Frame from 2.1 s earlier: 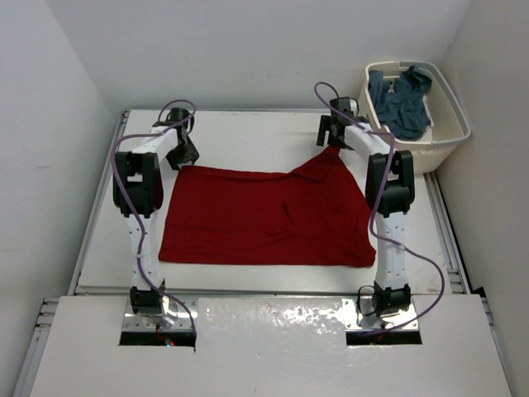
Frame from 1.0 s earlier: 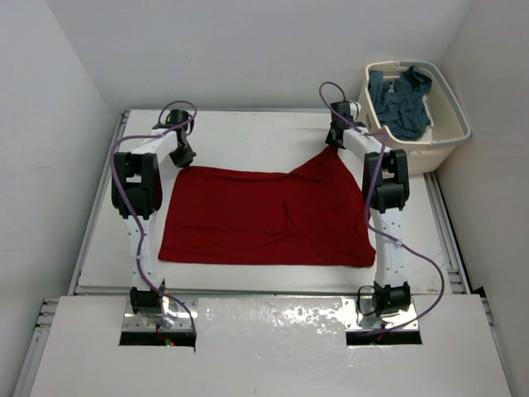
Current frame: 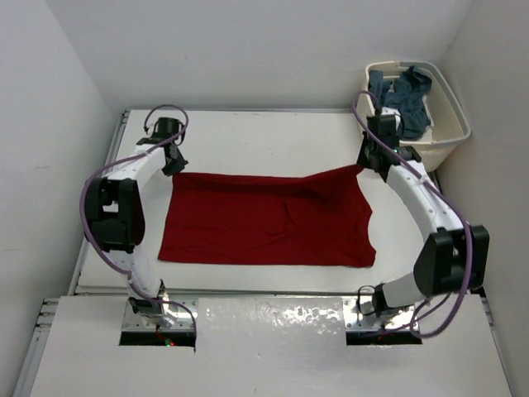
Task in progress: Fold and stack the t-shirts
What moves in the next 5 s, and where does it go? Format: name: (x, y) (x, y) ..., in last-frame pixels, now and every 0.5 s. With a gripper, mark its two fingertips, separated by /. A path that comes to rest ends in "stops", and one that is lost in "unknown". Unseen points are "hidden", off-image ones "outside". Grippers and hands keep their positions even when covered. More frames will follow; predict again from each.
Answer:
red t-shirt: (269, 218) (268, 230) (268, 232) (268, 232) (267, 231) (267, 225) (256, 210) (243, 199) (252, 197) stops
left gripper: (174, 175)/(177, 173) (172, 199)/(176, 196) (171, 213)/(175, 210) (158, 212)/(180, 196) (156, 216)/(190, 191) (175, 228)/(209, 207) (191, 243)/(224, 221) (214, 253)/(248, 231) (244, 257)/(280, 238) (262, 247)/(294, 240) (201, 252)/(237, 241)
right gripper: (359, 165)/(362, 167) (369, 209)/(372, 212) (366, 241)/(370, 245) (359, 233)/(376, 238) (348, 224)/(377, 229) (332, 216)/(365, 220) (304, 172)/(336, 177) (262, 135)/(290, 143) (256, 130)/(283, 139) (263, 124)/(289, 130) (279, 169)/(306, 168)

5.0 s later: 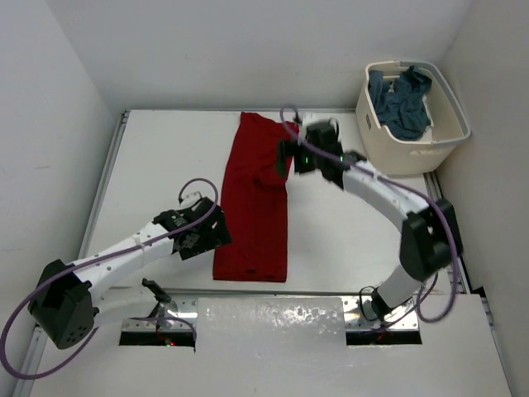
red t-shirt: (256, 197) (256, 197) (256, 197) (256, 198) (258, 204) (261, 189) (261, 177) (261, 173) stops
left gripper: (194, 253)/(231, 241) (201, 278)/(232, 265) (215, 276)/(230, 271) (222, 277)/(226, 275) (219, 283)/(224, 281) (232, 249)/(236, 245) (240, 197)/(244, 194) (241, 180)/(245, 176) (242, 173)/(246, 170) (228, 169)/(252, 157) (213, 185)/(245, 170)
right gripper: (281, 174)/(308, 172) (286, 273)/(312, 268) (275, 271)/(295, 273) (279, 274)/(284, 276) (288, 277)/(292, 280) (287, 248)/(291, 251) (287, 203)/(292, 205) (286, 181)/(291, 183) (287, 173)/(291, 175) (284, 160)/(304, 166) (284, 173)/(312, 177)

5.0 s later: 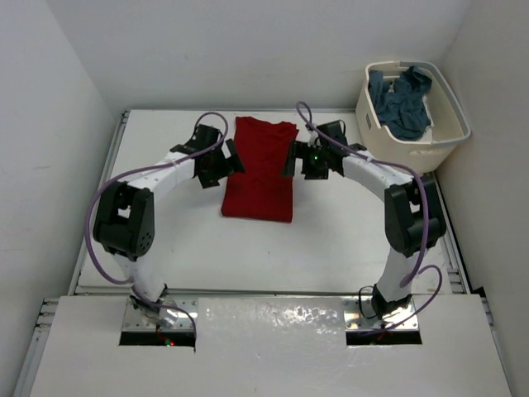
red t-shirt: (261, 170) (261, 170) (261, 170) (264, 181) (268, 189) (268, 172) (270, 160) stops
left gripper: (212, 187)/(244, 172) (212, 216)/(234, 208) (225, 216)/(232, 212) (228, 222)/(232, 220) (234, 208)/(238, 205) (242, 154)/(245, 151) (247, 130)/(250, 127) (241, 131)/(266, 118) (233, 128)/(264, 113) (236, 166)/(265, 156) (233, 159)/(265, 152)
right gripper: (284, 175)/(312, 179) (279, 212)/(303, 219) (282, 215)/(295, 220) (289, 227)/(293, 229) (295, 220)/(299, 223) (298, 171)/(302, 173) (300, 146)/(303, 149) (294, 134)/(309, 146) (288, 121)/(307, 134) (279, 133)/(299, 149) (281, 128)/(301, 140)

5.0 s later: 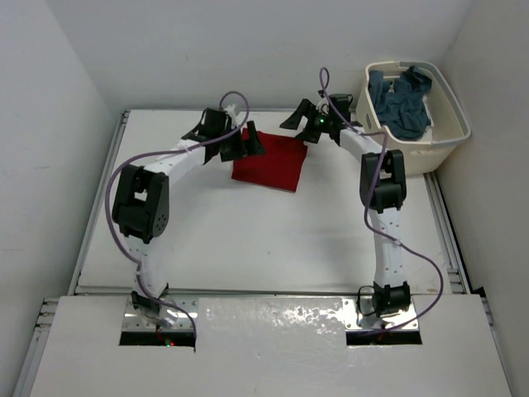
red t-shirt: (269, 160) (269, 160) (268, 160) (251, 156) (184, 141) (164, 137) (159, 136) (154, 136) stops
left gripper: (233, 160)/(265, 153) (226, 143)/(256, 142) (227, 157)/(246, 158) (219, 152)/(228, 153) (158, 138)/(165, 138) (139, 137)/(146, 136) (130, 136)/(142, 135) (118, 125)/(146, 121) (126, 110)/(160, 102) (153, 129)/(186, 119) (180, 148)/(213, 137)
right gripper: (280, 127)/(300, 139) (301, 150)/(325, 154) (308, 174)/(335, 174) (310, 178)/(338, 177) (313, 179)/(340, 178) (314, 181)/(341, 181) (316, 182)/(343, 181) (317, 180)/(344, 179) (328, 165)/(353, 167) (351, 132)/(375, 137) (374, 99)/(397, 107)

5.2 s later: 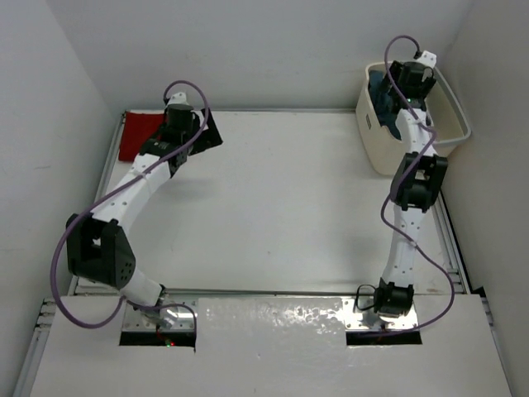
blue-grey t-shirt: (400, 103) (399, 103) (398, 104) (398, 104) (398, 105) (397, 100) (387, 73) (321, 95) (273, 180) (255, 241) (255, 240)
left gripper: (190, 155)/(222, 143) (194, 155)/(227, 145) (196, 156)/(228, 147) (198, 155)/(230, 147) (199, 156)/(231, 149) (200, 155)/(233, 147) (196, 154)/(228, 145) (184, 162)/(216, 152) (171, 174)/(203, 163) (176, 199)/(209, 187) (202, 225)/(238, 216)
right gripper: (382, 87)/(405, 96) (382, 97)/(404, 105) (379, 83)/(400, 93) (378, 83)/(397, 93) (385, 89)/(393, 94) (390, 74)/(394, 78) (399, 22)/(404, 25) outside outside (315, 189)/(339, 193) (315, 237)/(339, 233)

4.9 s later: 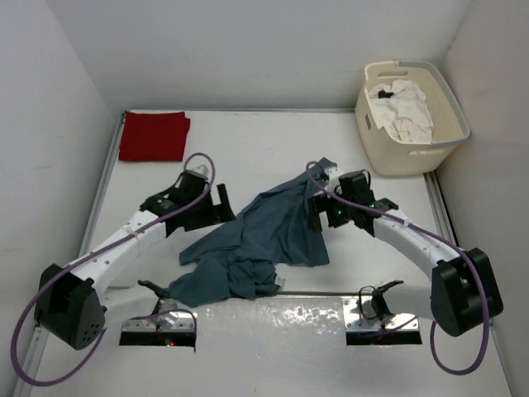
blue-grey t-shirt: (255, 240) (255, 240) (255, 240) (257, 233) (266, 183) (279, 109) (280, 129) (284, 203) (249, 208) (249, 207) (262, 205)
left gripper: (198, 229)/(234, 218) (217, 213)/(252, 211) (230, 211)/(249, 211) (237, 198)/(245, 198) (215, 159)/(221, 157) (169, 109)/(174, 106) (78, 86)/(83, 82) (183, 116)/(189, 112) (181, 164)/(212, 158) (181, 216)/(215, 201) (206, 188)/(238, 178)
right gripper: (315, 231)/(338, 227) (317, 254)/(341, 250) (312, 243)/(329, 241) (321, 229)/(330, 230) (362, 172)/(367, 175) (420, 89)/(424, 93) outside (389, 92)/(395, 93) (334, 183)/(359, 179) (313, 175)/(339, 170) (321, 191)/(348, 186)

